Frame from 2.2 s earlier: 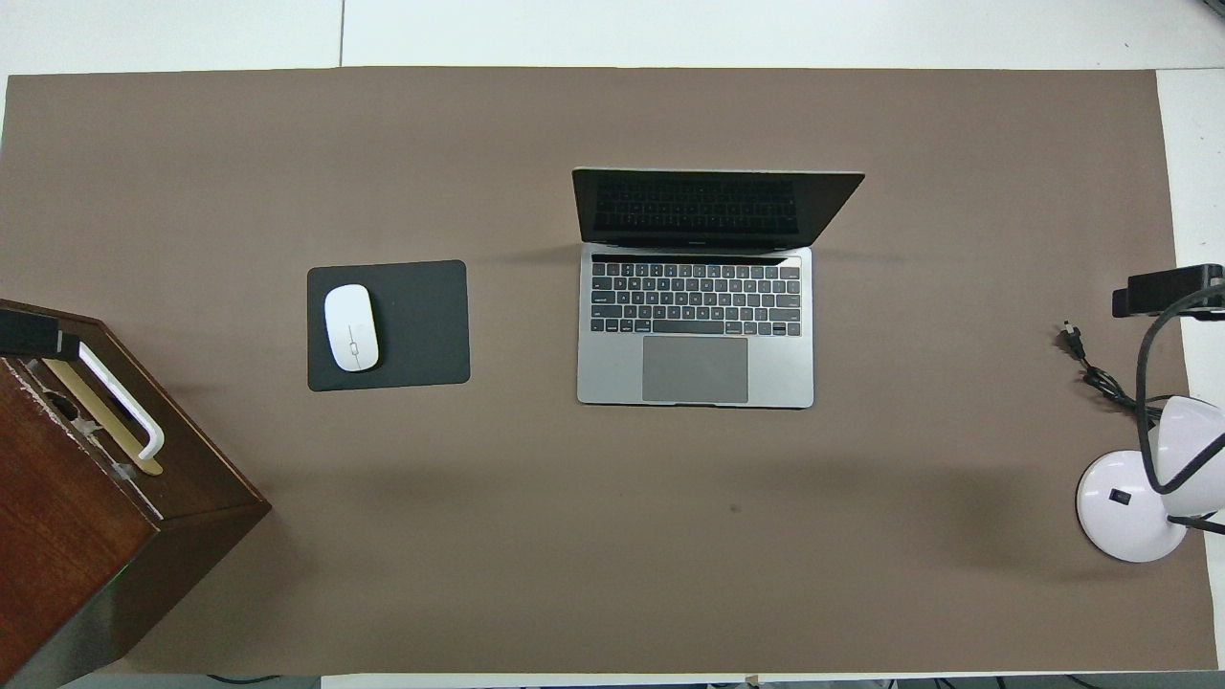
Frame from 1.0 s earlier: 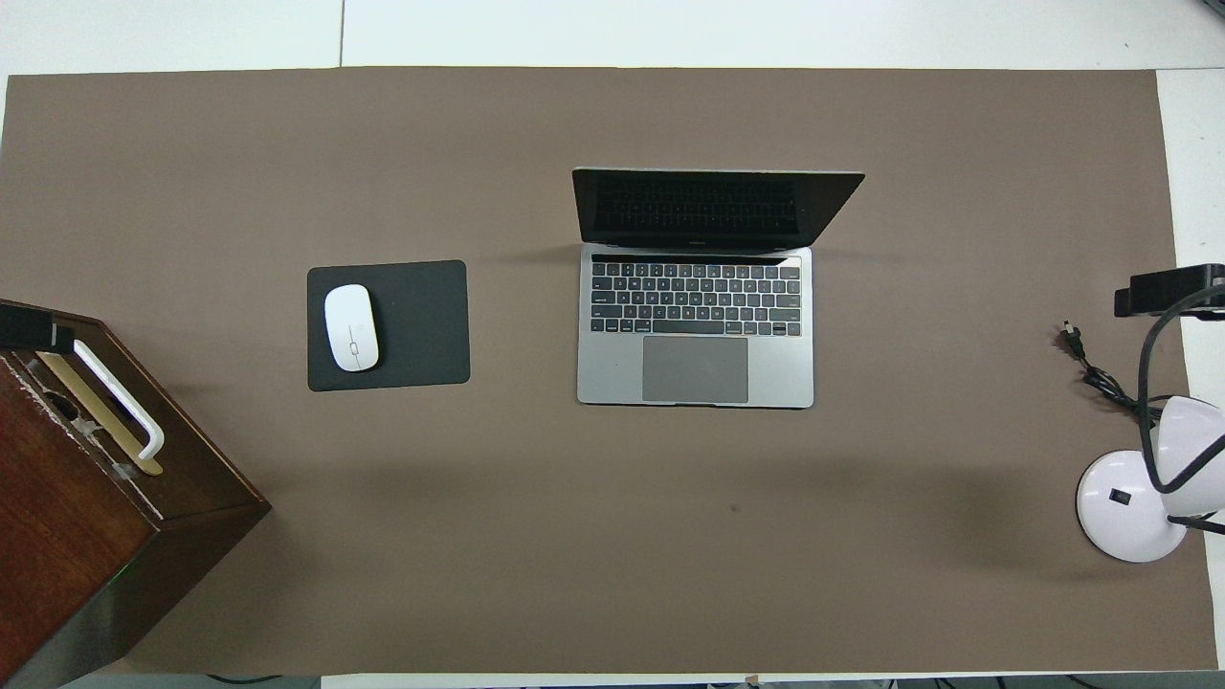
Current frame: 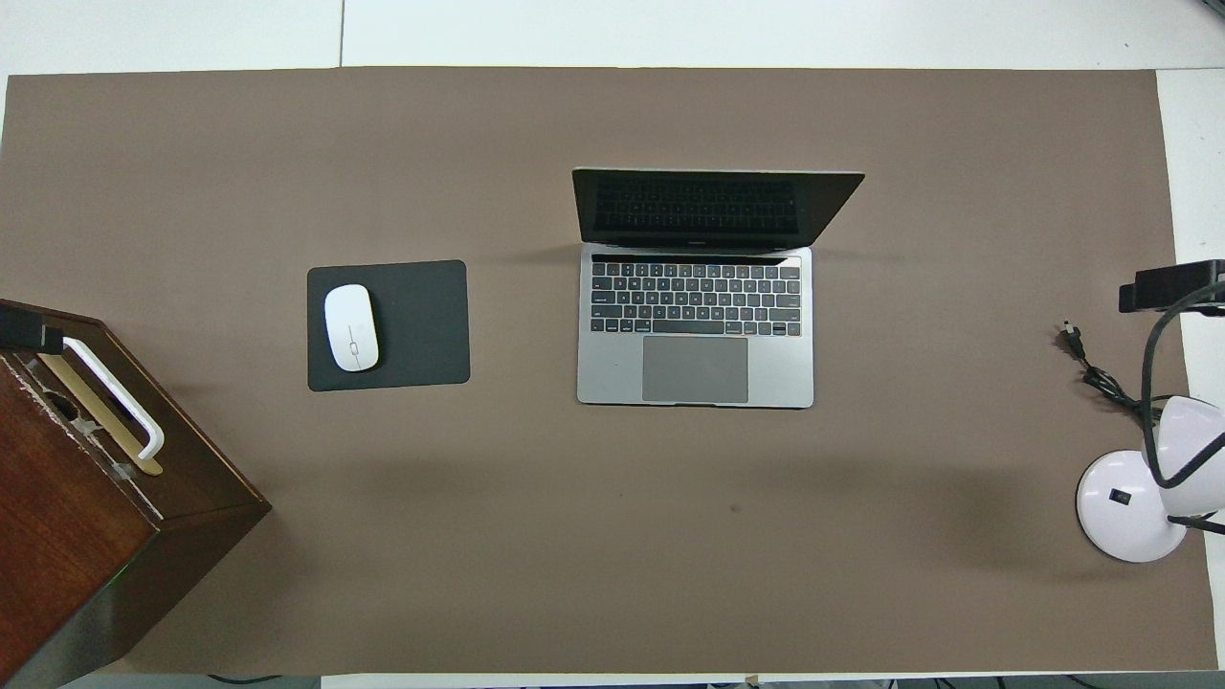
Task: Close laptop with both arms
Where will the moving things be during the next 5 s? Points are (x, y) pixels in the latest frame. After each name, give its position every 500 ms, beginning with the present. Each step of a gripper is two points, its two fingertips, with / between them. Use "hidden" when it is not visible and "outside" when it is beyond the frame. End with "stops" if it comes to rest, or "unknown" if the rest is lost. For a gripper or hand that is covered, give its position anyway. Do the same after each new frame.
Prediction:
robot's left gripper: (49, 339)/outside (19, 342)/(19, 342) (18, 320)/(17, 320) (73, 278)/(72, 278) (169, 270)/(169, 270) (242, 276)/(242, 276) (319, 287)/(319, 287) (381, 301)/(380, 300) (450, 305)/(449, 305) (503, 305)/(503, 304) (533, 311)/(533, 311)
robot's right gripper: outside/(1129, 298) outside/(1124, 282) outside/(1124, 276) outside/(1125, 276) outside/(1145, 277) outside/(1161, 235) (1219, 168)/(1177, 172) (1166, 103)/(1166, 104) (1036, 28)/(1035, 28) (868, 55)/(867, 55) (758, 94)/(758, 94)

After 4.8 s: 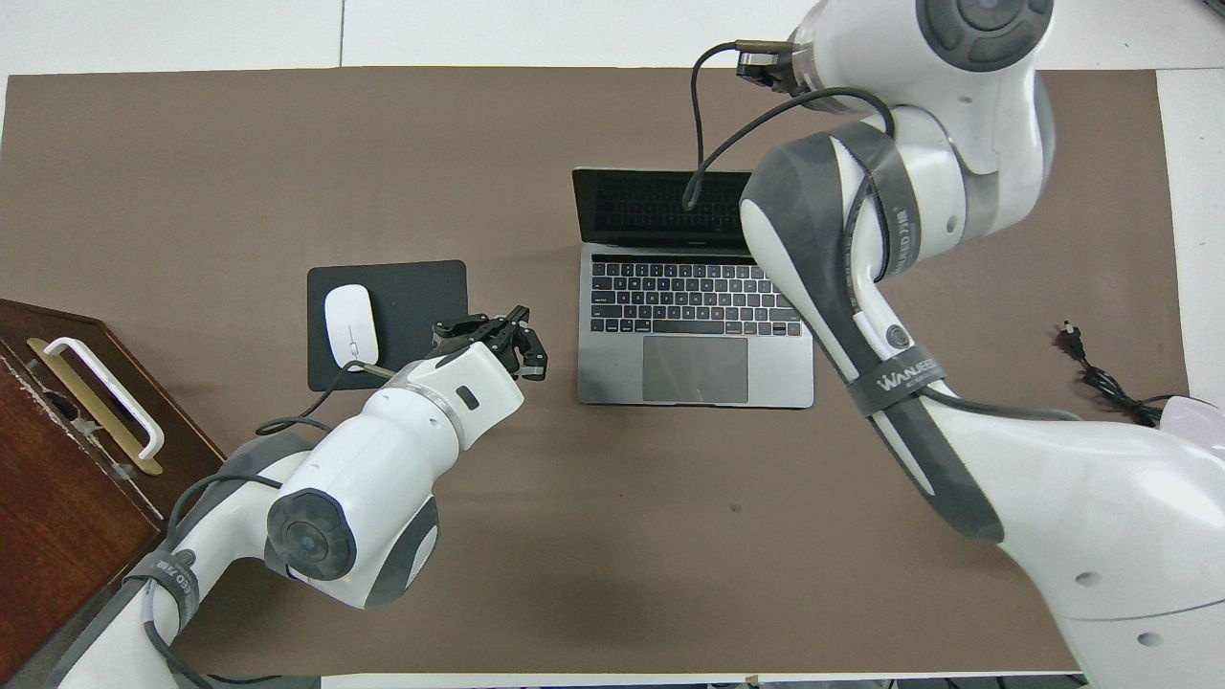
silver laptop: (702, 283) (702, 283) (702, 283) (702, 293) (702, 295) (702, 295) (702, 295) (702, 297) (702, 298) (702, 302) (699, 321)
robot's left gripper: (522, 309)/(521, 309) (555, 320)/(554, 319) (575, 327)/(575, 326) (587, 336)/(587, 336) (589, 341)/(588, 341) (593, 348)/(593, 348) stops
robot's right gripper: (782, 79)/(781, 79) (762, 104)/(761, 104) (759, 148)/(758, 148) (778, 188)/(778, 188) (780, 190)/(779, 189) (790, 187)/(789, 187) (791, 188)/(790, 188) (795, 192)/(794, 191) (795, 192)/(794, 192) (796, 205)/(796, 204) (792, 236)/(792, 236)

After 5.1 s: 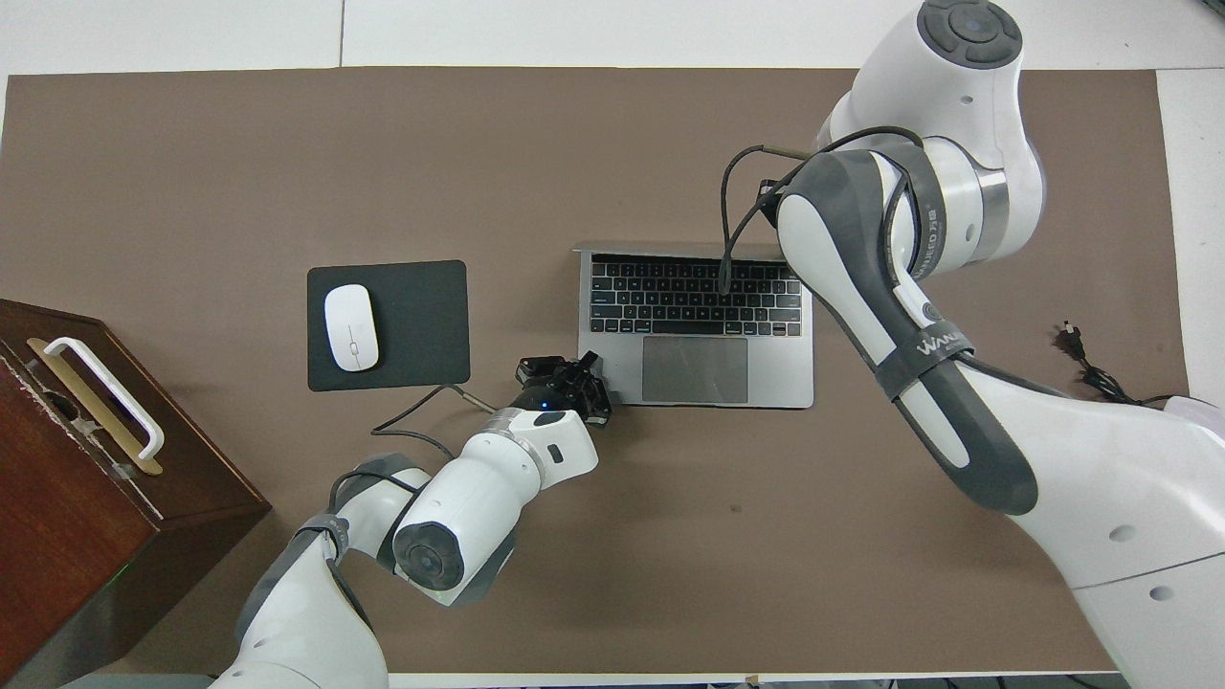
robot's left gripper: (591, 354)/(591, 354) (591, 354)/(591, 354) (591, 354)/(591, 354) (592, 354)/(591, 354) (591, 354)/(591, 354) (591, 354)/(591, 354) (591, 354)/(591, 354) (587, 353)/(586, 353) (562, 353)/(562, 353) (524, 366)/(523, 366) (487, 362)/(486, 362)
robot's right gripper: (791, 238)/(790, 238) (779, 248)/(778, 248) (774, 259)/(773, 258) (773, 263)/(773, 262) (773, 264)/(772, 264) (789, 236)/(785, 235) (920, 184)/(862, 170) (1071, 125)/(982, 130) (1148, 164)/(1044, 169) outside/(1115, 215) (1217, 302)/(1112, 296)

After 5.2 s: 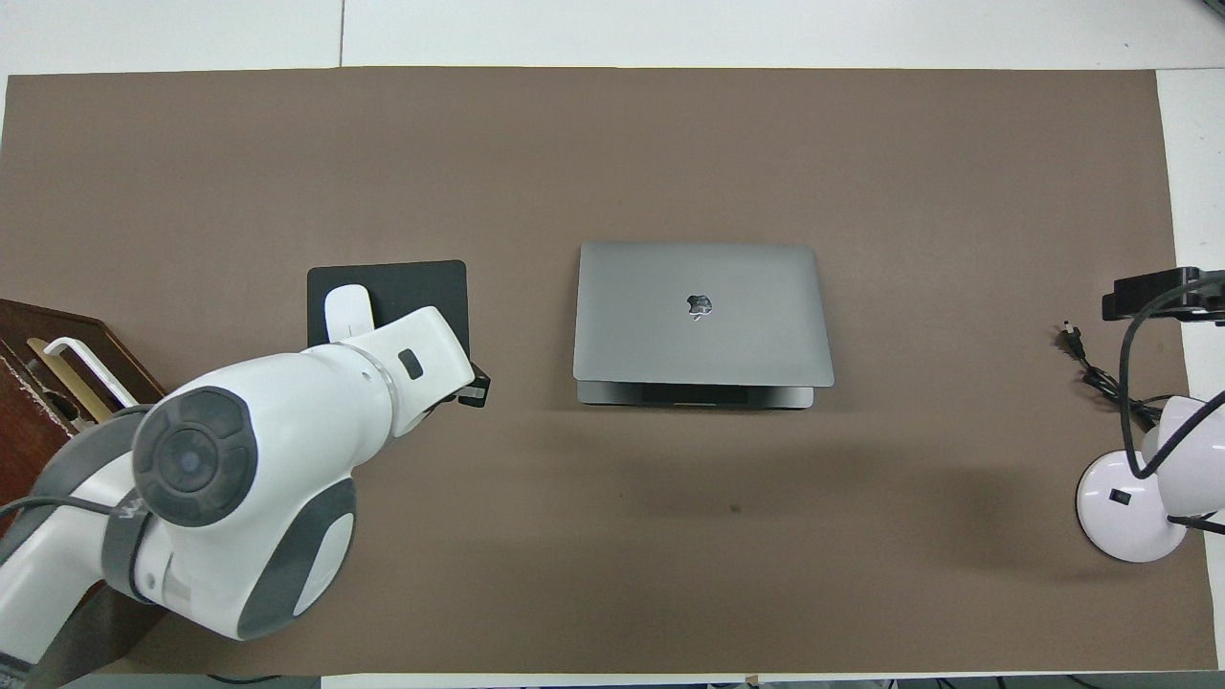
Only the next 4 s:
robot's left gripper: (458, 356)/(457, 356) (383, 363)/(362, 357) (300, 357)/(209, 340) (184, 342)/(85, 339) (105, 337)/outside (103, 317)/outside (116, 332)/(13, 337) stops
robot's right gripper: (1217, 311)/(1112, 306) (1207, 313)/(1102, 310) (1219, 306)/(1113, 306) outside/(1130, 295) outside/(1139, 282) outside/(1143, 279) stops

